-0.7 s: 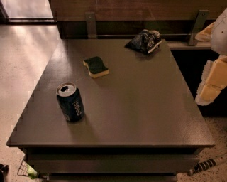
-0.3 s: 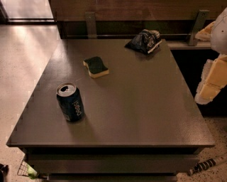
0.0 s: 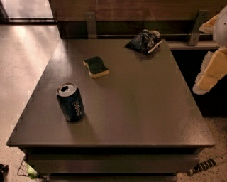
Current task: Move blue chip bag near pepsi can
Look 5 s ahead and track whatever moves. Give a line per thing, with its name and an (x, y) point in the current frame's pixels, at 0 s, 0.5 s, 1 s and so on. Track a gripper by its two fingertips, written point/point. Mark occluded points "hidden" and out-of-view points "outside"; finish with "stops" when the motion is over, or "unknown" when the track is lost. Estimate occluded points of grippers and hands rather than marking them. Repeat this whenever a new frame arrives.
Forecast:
blue chip bag: (145, 42) (145, 42) (145, 42) (145, 42) (145, 42) (145, 43) (145, 43) (144, 43) (143, 43) (141, 43) (140, 43)
robot gripper: (196, 91)/(200, 29) (178, 54)/(188, 25) (163, 40)/(175, 25) (149, 38)/(160, 27) (135, 36)/(146, 28) (131, 39)/(141, 30) (130, 45)/(139, 34) (130, 51)/(138, 38) (131, 50)/(137, 39) (133, 48)/(137, 41) (134, 47)/(137, 41)

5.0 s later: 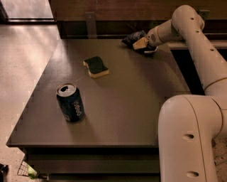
blue chip bag: (140, 43) (143, 42) (150, 40) (159, 37) (162, 39) (156, 48) (153, 60) (145, 75) (135, 81) (128, 83) (128, 83)
robot gripper: (134, 47)/(137, 41) (137, 46)/(140, 39) (144, 44)/(147, 37) (153, 42)/(156, 35) (155, 44)/(158, 36) (148, 55)/(151, 45) (144, 69)/(148, 58) (139, 85)/(143, 70) (130, 92)/(134, 75) (123, 94)/(126, 76) (123, 94)/(126, 76)

